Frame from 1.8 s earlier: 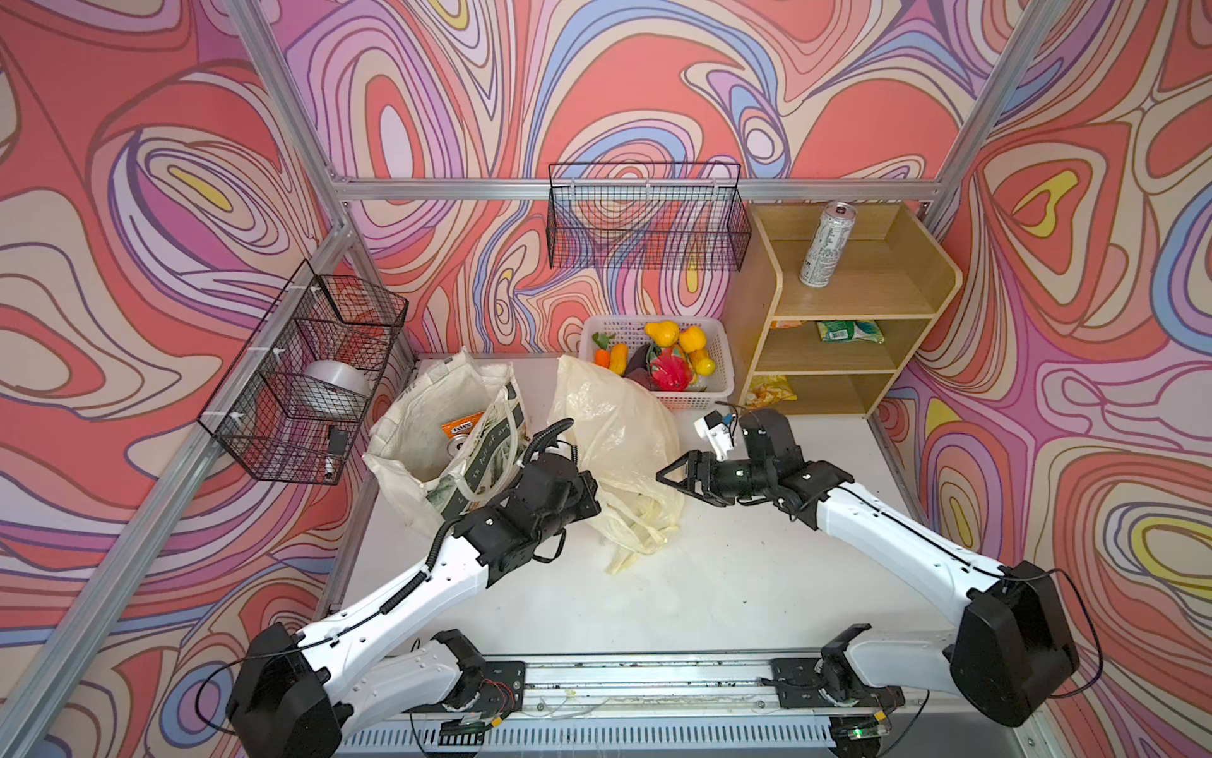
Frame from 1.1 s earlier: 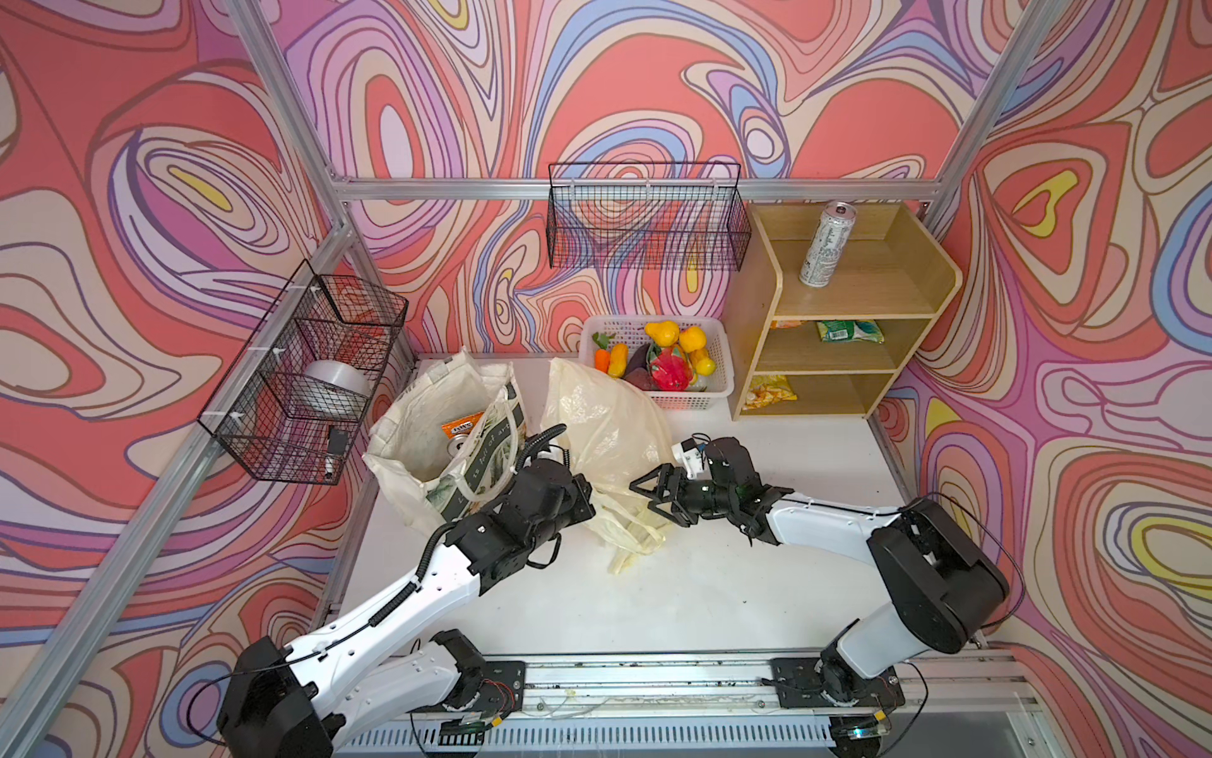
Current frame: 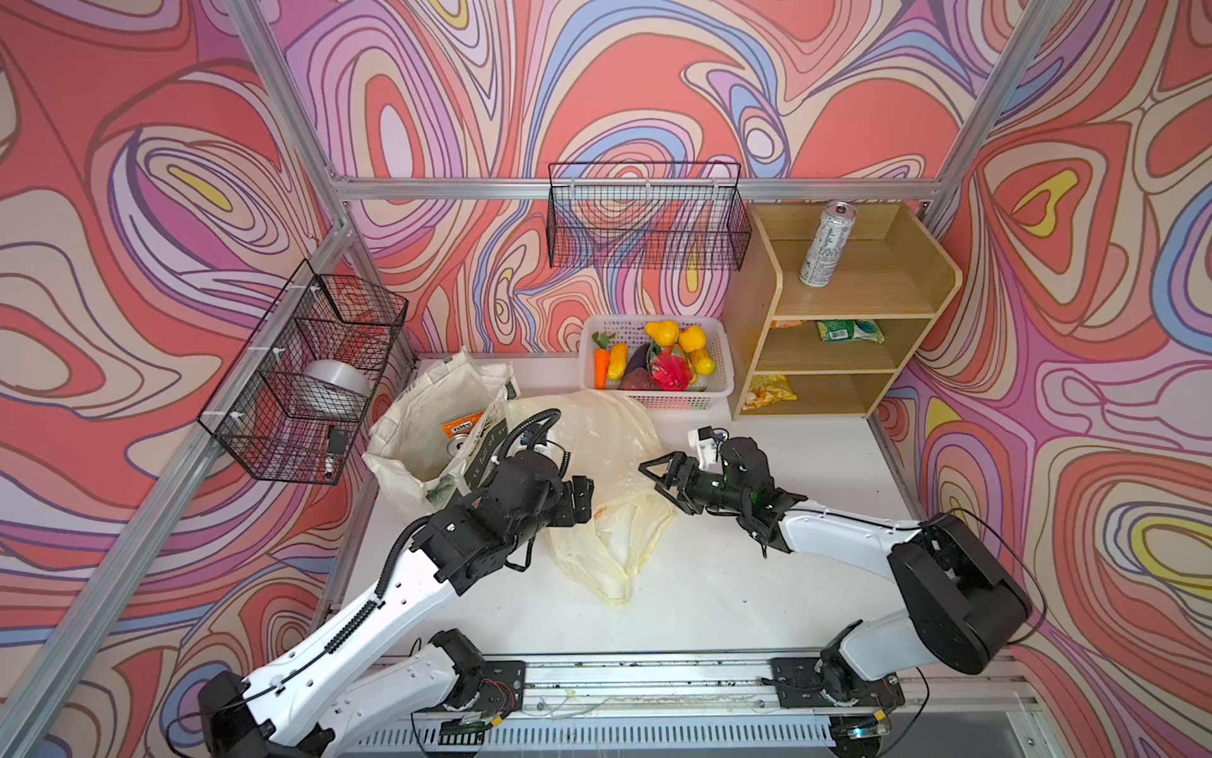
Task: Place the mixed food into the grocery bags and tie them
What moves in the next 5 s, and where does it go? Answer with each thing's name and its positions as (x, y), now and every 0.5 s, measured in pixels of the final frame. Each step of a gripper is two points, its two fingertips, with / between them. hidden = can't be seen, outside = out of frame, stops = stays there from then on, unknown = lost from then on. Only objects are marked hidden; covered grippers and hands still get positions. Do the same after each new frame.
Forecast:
pale yellow plastic bag: (598, 483) (598, 485) (598, 483) (602, 479) (621, 478) (635, 480) (648, 482) (637, 491) (614, 500) (614, 481) (610, 479)
robot's left gripper: (552, 484)/(593, 482) (551, 485)/(595, 486) (545, 490)/(594, 491) (553, 480)/(602, 487) (594, 449)/(642, 470) (612, 445)/(658, 465) (636, 448)/(636, 448) (603, 457)/(603, 457) (590, 453)/(590, 453) (588, 445)/(588, 445) (578, 449)/(578, 449)
robot's right gripper: (640, 467)/(655, 485) (647, 485)/(659, 508) (635, 463)/(640, 474) (638, 453)/(638, 453) (640, 423)/(641, 423) (641, 430)/(641, 430) (636, 427)/(648, 434) (643, 403)/(660, 412) (664, 380)/(684, 390) (670, 367)/(706, 379) (657, 376)/(694, 382)

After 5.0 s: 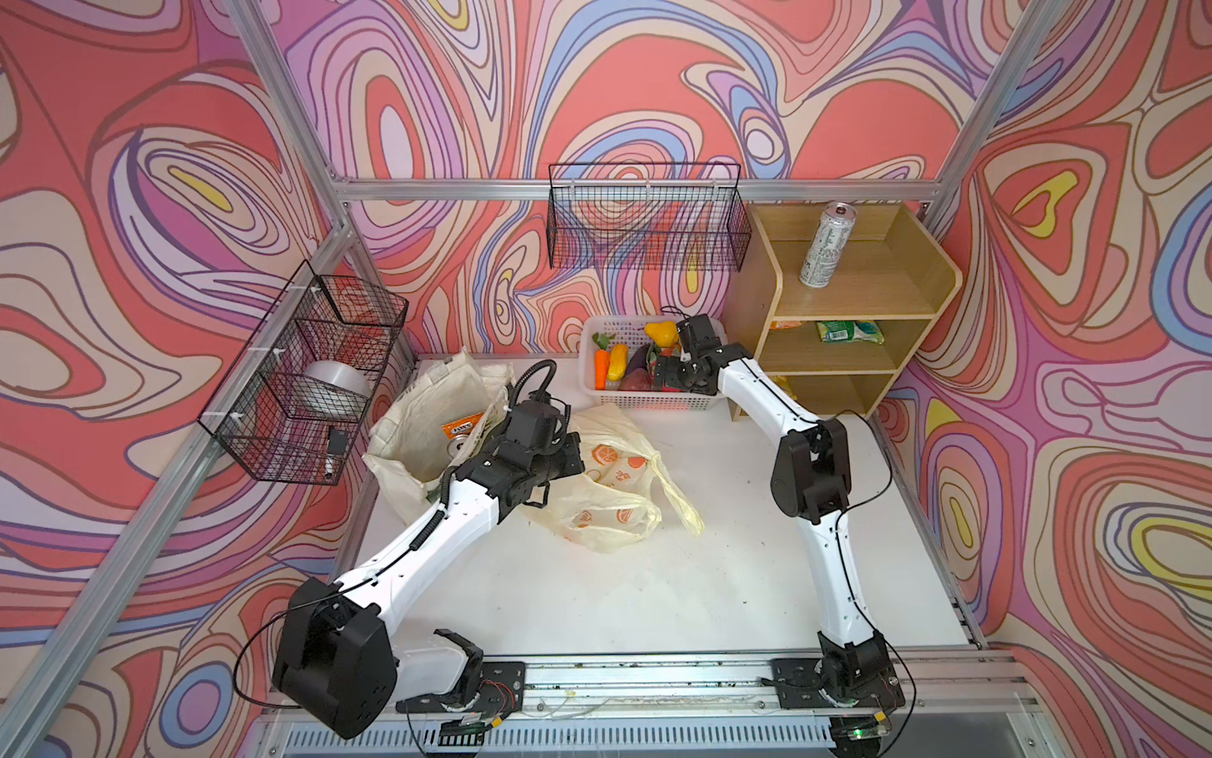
pale yellow plastic bag: (610, 479) (602, 481) (602, 481) (602, 481) (602, 481) (602, 481) (600, 485) (595, 493) (583, 519) stops
white plastic produce basket: (655, 360) (653, 364) (653, 363) (650, 360) (650, 360) (650, 362) (648, 368) (646, 377) (638, 416) (650, 427) (664, 435)
orange carrot with green leaves: (602, 360) (602, 368) (599, 365) (595, 360) (595, 360) (597, 362) (600, 366) (600, 371) (606, 390) (610, 394) (629, 399)
long yellow squash: (617, 360) (617, 366) (615, 365) (612, 358) (612, 358) (614, 360) (615, 366) (617, 373) (626, 396) (631, 402) (650, 409)
robot's left gripper: (578, 449)/(578, 449) (572, 458)/(572, 458) (574, 457)/(574, 457) (575, 457)/(575, 457) (575, 458)/(575, 458) (575, 458)/(575, 458) (573, 462)/(573, 462) (566, 463)/(566, 463) (560, 475)/(560, 475) stops
robot's right gripper: (657, 376)/(694, 382) (660, 380)/(699, 385) (649, 378)/(687, 378) (652, 374)/(678, 374) (655, 374)/(681, 376) (663, 388)/(688, 390) (661, 396)/(688, 400) (664, 410)/(691, 414) (622, 461)/(644, 468) (673, 392)/(701, 398) (689, 460)/(715, 465)

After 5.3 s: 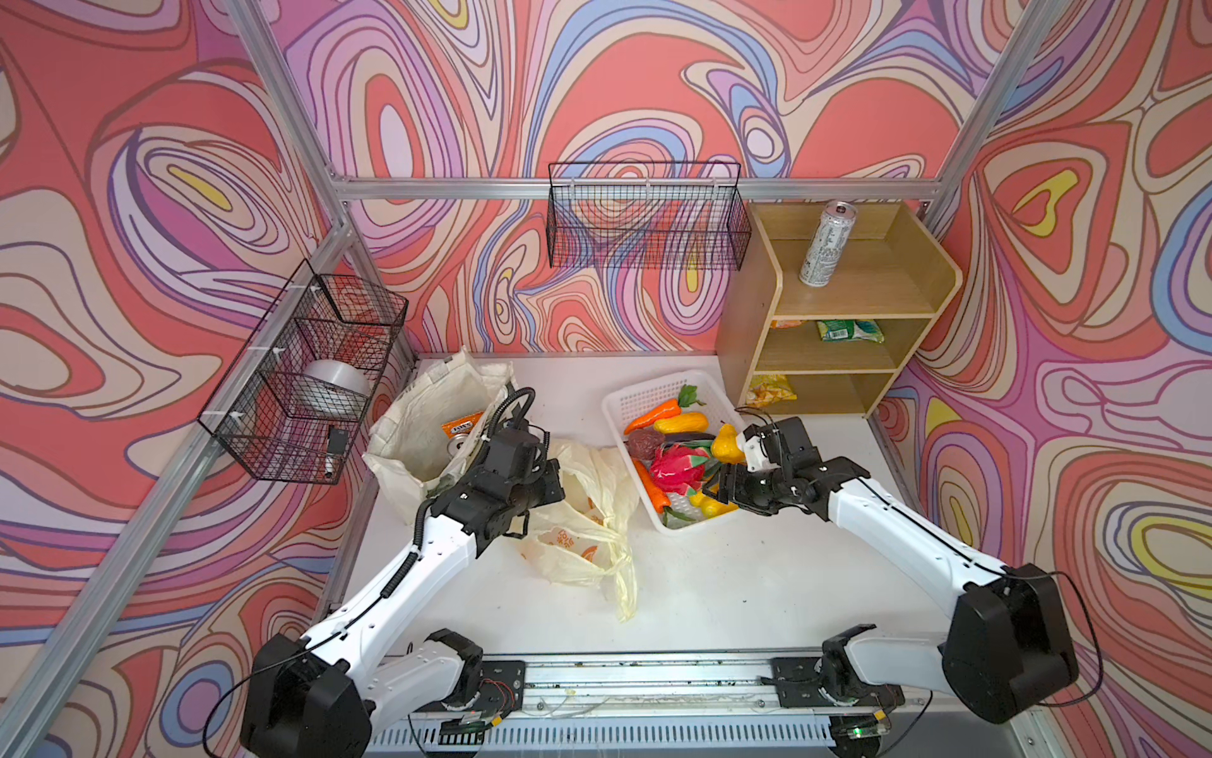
white plastic produce basket: (684, 449) (714, 472) stops
orange carrot with green leaves: (661, 409) (686, 424) (684, 426) (682, 428) (678, 427) (678, 424) (692, 390) (664, 420) (631, 461) (609, 485) (598, 496)
long yellow squash: (682, 423) (705, 440) (705, 440) (705, 441) (706, 440) (706, 440) (706, 437) (706, 436) hidden hidden (706, 436)
robot's left gripper: (557, 475)/(557, 475) (560, 477)/(560, 477) (562, 475)/(562, 475) (564, 474)/(564, 474) (566, 470)/(566, 470) (567, 468)/(567, 468) (572, 457)/(572, 457) (590, 444)/(590, 444) stops
robot's right gripper: (705, 492)/(731, 501) (711, 461)/(742, 472) (690, 425)/(720, 439) (684, 411)/(710, 426) (678, 410)/(701, 422) (678, 409)/(689, 415) (702, 368)/(713, 374) (667, 403)/(679, 403) (628, 442)/(641, 439) (596, 490)/(611, 481) (593, 496)/(608, 486)

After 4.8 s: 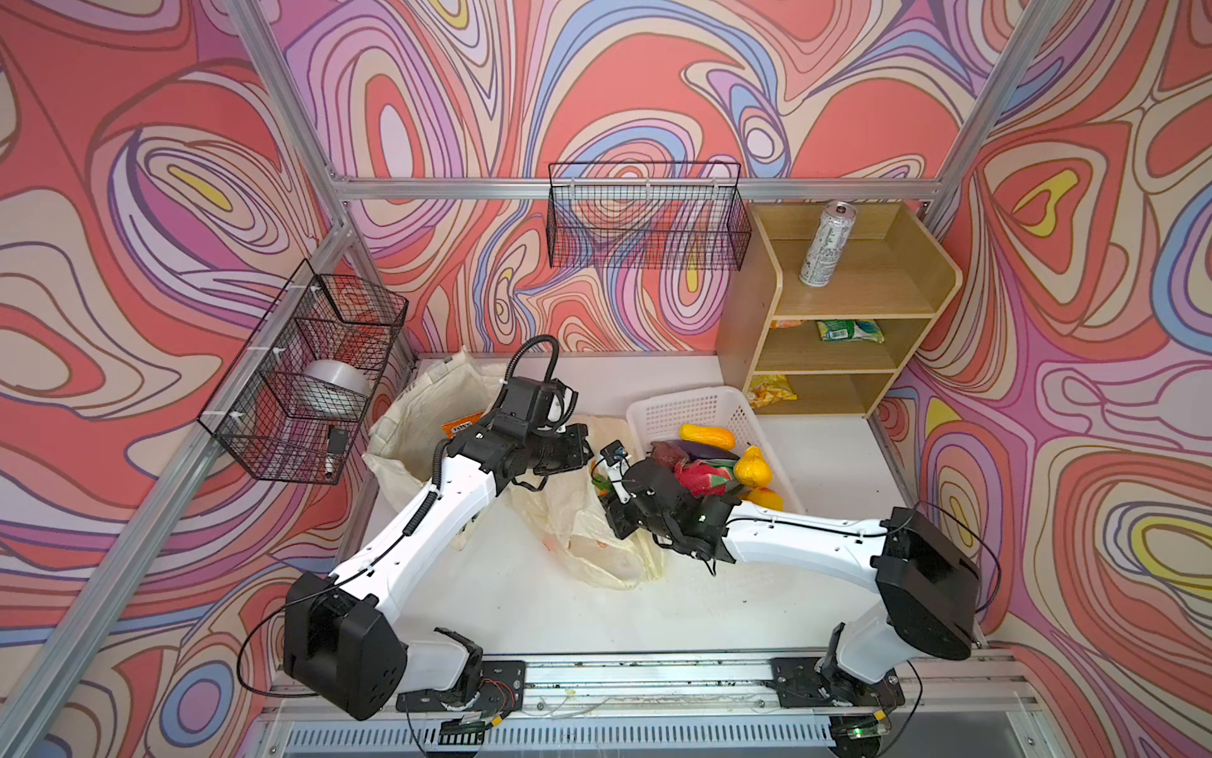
pale yellow plastic bag: (589, 508) (591, 500) (593, 493) stops
orange carrot with green leaves: (598, 496) hidden (602, 532) (597, 536) stops
robot's right gripper: (596, 501)/(610, 491) (585, 465)/(604, 457) (580, 472)/(613, 459) (600, 452)/(631, 444) (622, 476)/(653, 468) (623, 479)/(638, 475) (628, 481)/(647, 477) (617, 502)/(631, 498) (641, 475)/(662, 474) (640, 506)/(663, 503) (628, 525)/(659, 520)

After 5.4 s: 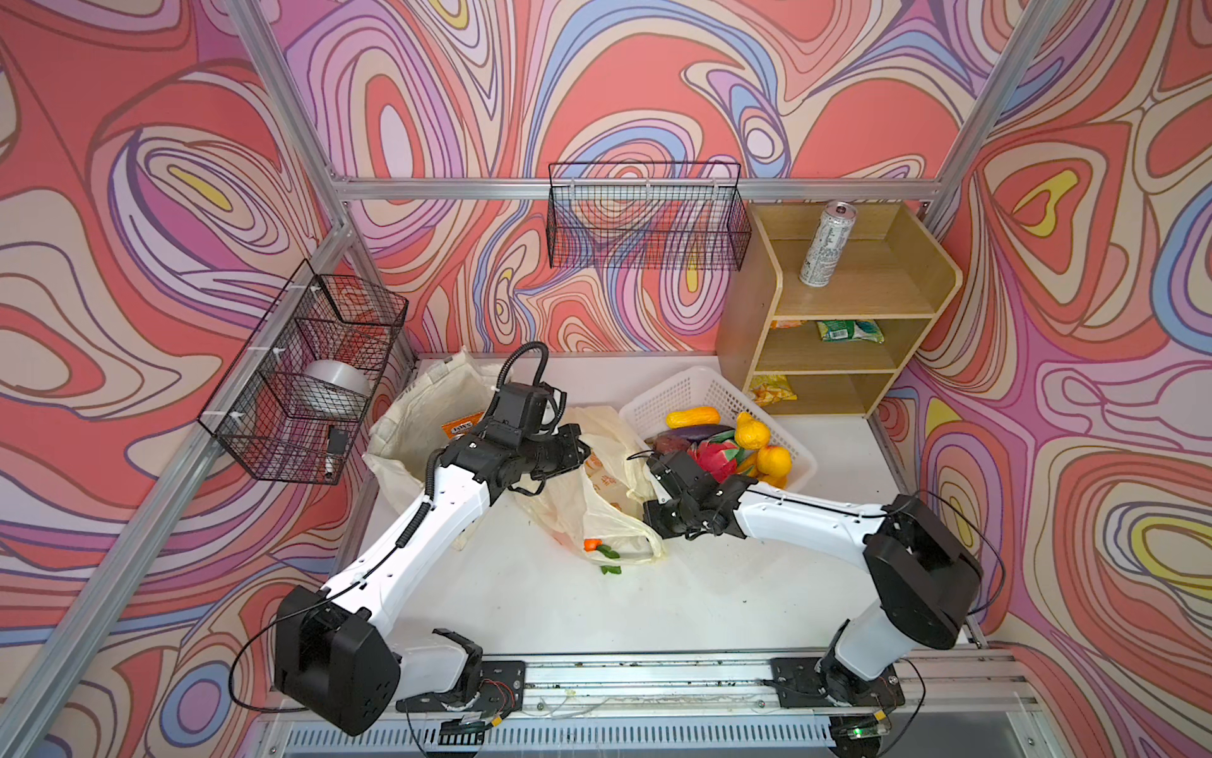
pale yellow plastic bag: (593, 489) (602, 478) (611, 468) (605, 457) (595, 457) (596, 458) (596, 458) (595, 455) (595, 456) (595, 467) (595, 468)
orange carrot with green leaves: (593, 544) (605, 531) (617, 518) (616, 515) (601, 515) (600, 515) (601, 515) (602, 510) (601, 511) (590, 520) (589, 521)
long yellow squash: (693, 417) hidden hidden hidden (693, 417) (693, 417) (691, 414) (674, 394) (676, 398) (686, 411) (687, 417)
robot's left gripper: (590, 450)/(590, 450) (594, 430)/(594, 430) (576, 434)/(576, 434) (565, 434)/(565, 434) (553, 439)/(553, 439) stops
robot's right gripper: (644, 525)/(645, 524) (607, 415)/(608, 415) (648, 447)/(649, 447) (620, 440)/(621, 440) (633, 437)/(662, 436) (689, 475)/(717, 480) (685, 492)/(710, 499) (673, 426)/(701, 432) (695, 469)/(721, 475) (707, 506)/(731, 515) (686, 402)/(713, 409)

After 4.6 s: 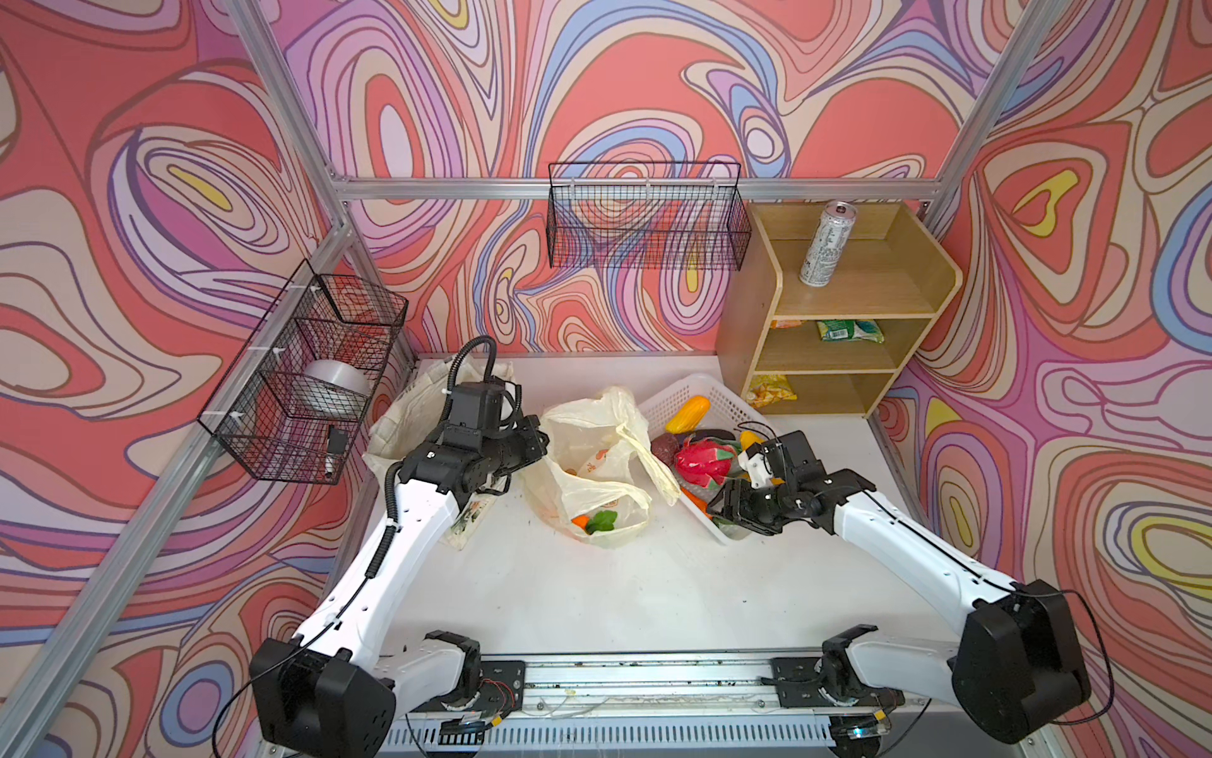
white plastic produce basket: (723, 459) (727, 460) (731, 478) (735, 492) (735, 493) (734, 493) (731, 490) stops
orange carrot with green leaves: (589, 521) (589, 521) (569, 529) (553, 534) (550, 534) stops
long yellow squash: (687, 413) (687, 418) (688, 433) (689, 444) (689, 446) (688, 448) (688, 449) (687, 439) (696, 408) (721, 437) (744, 481)
robot's right gripper: (708, 510)/(732, 520) (681, 402)/(707, 408) (694, 465)/(720, 469) (696, 443)/(725, 444) (690, 474)/(723, 466) (689, 450)/(722, 456) (677, 440)/(703, 451) (681, 439)/(691, 444) (691, 394)/(698, 397) (720, 428)/(729, 429) (740, 473)/(771, 482)

